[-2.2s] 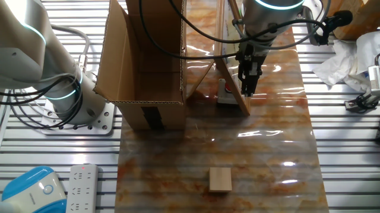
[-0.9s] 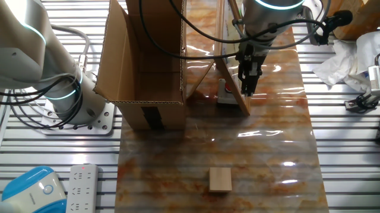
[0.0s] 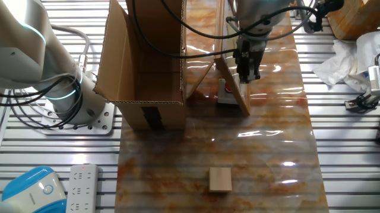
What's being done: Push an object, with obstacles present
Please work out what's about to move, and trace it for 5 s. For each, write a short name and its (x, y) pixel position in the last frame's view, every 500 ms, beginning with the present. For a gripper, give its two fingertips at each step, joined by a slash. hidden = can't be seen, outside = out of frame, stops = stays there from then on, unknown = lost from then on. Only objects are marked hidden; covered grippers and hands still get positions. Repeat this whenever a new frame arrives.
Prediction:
gripper: (242, 77)/(243, 83) (242, 80)/(242, 80) (244, 85)/(244, 85) (247, 99)/(247, 99) (242, 113)/(242, 113) (232, 126)/(232, 126) (221, 131)/(221, 131) (216, 130)/(216, 130) (207, 128)/(207, 128) (202, 127)/(202, 127) (203, 127)/(203, 127)

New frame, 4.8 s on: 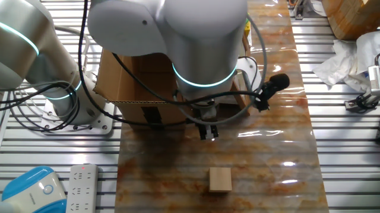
gripper: (204, 128)/(204, 128) (204, 127)/(204, 127) (202, 127)/(202, 127) (204, 128)/(204, 128) (204, 127)/(204, 127) (203, 127)/(203, 127) (204, 127)/(204, 127) (203, 127)/(203, 127) (202, 127)/(202, 127) (200, 135)/(200, 135) (194, 142)/(194, 142)

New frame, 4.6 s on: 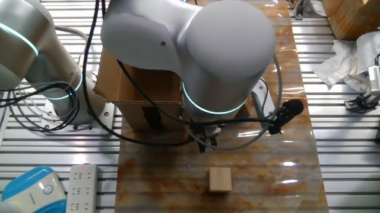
gripper: (200, 135)/(200, 135) (194, 142)/(194, 142) (189, 150)/(189, 150) (178, 162)/(178, 162) (167, 170)/(167, 170) (164, 171)/(164, 171) stops

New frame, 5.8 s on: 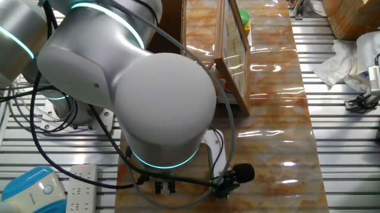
gripper: (163, 171)/(163, 171) (162, 179)/(162, 179) (167, 184)/(167, 184) (172, 185)/(172, 185) (176, 188)/(176, 188) (179, 189)/(179, 189) (184, 189)/(184, 189) (187, 189)/(187, 189) (189, 189)/(189, 189) (192, 188)/(192, 188) (196, 186)/(196, 186)

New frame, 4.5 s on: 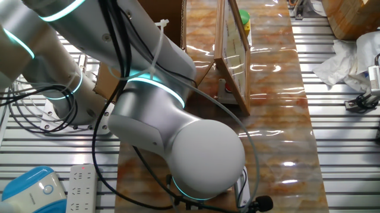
gripper: (191, 189)/(191, 189) (195, 187)/(195, 187) (200, 186)/(200, 186) (206, 186)/(206, 186) (211, 186)/(211, 186) (215, 185)/(215, 185) (219, 185)/(219, 185) (222, 184)/(222, 184) stops

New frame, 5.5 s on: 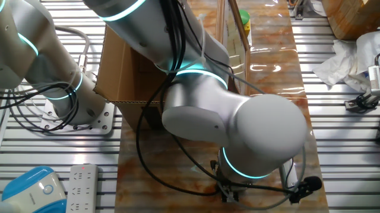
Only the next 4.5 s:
gripper: (222, 185)/(222, 185) (222, 185)/(222, 185) (222, 185)/(222, 185) (223, 185)/(223, 185) (227, 182)/(227, 182) (233, 181)/(233, 181) (243, 181)/(243, 181) (251, 179)/(251, 179) (260, 178)/(260, 178) (264, 179)/(264, 179)

